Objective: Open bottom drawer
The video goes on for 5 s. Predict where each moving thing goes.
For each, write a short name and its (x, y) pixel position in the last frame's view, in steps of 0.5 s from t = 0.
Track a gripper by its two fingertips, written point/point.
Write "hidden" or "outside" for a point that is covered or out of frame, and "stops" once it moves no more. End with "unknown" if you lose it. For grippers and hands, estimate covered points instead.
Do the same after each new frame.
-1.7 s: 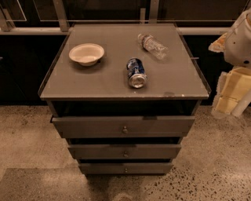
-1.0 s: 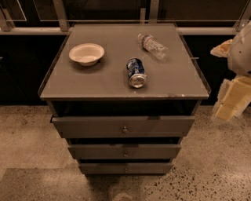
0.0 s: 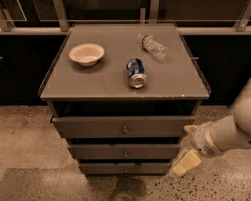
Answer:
robot gripper with yellow fingers: (184, 128)/(173, 174) (186, 133)/(173, 178) (186, 141)/(173, 182) (184, 150)/(171, 186) (182, 159)/(169, 190) (181, 161)/(166, 189) (178, 163)/(162, 188) (175, 162)/(159, 187) (167, 161)/(154, 188) (161, 162)/(149, 189) (158, 162)/(146, 189)

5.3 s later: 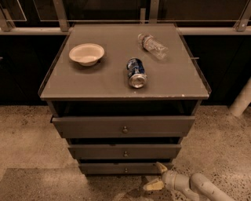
gray drawer with round knob: (125, 166) (125, 166) (125, 166) (125, 166) (125, 166) (125, 166) (125, 168) (125, 171) (125, 172) (125, 175) (125, 176)
robot gripper with yellow fingers: (156, 163)/(144, 188) (157, 159)/(143, 182) (157, 158)/(142, 179) (156, 158)/(142, 177) (155, 159)/(142, 179) (154, 159)/(142, 181) (151, 161)/(144, 186) (149, 165)/(144, 189) (147, 168)/(144, 190) (146, 172)/(146, 193) (147, 174)/(147, 193)

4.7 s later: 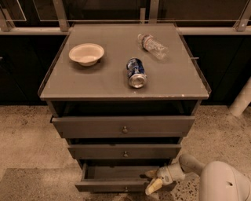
robot gripper with yellow fingers: (146, 174)/(146, 194) (148, 174)/(147, 193) (150, 175)/(148, 194) (152, 177)/(150, 196) (157, 177)/(153, 199) (157, 185)/(154, 199) (157, 180)/(151, 199) (157, 175)/(148, 197) (155, 178)/(146, 199) (155, 179)/(145, 199) (155, 181)/(146, 199)

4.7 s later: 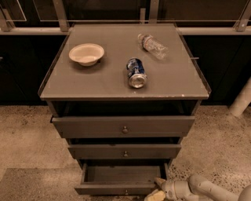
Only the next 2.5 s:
gray drawer with round knob: (125, 178) (125, 180) (125, 181) (125, 184) stops
robot gripper with yellow fingers: (155, 179)/(145, 199) (155, 182)/(146, 199) (156, 185)/(148, 199) (157, 190)/(151, 199) (158, 192)/(153, 199) (161, 186)/(153, 199)

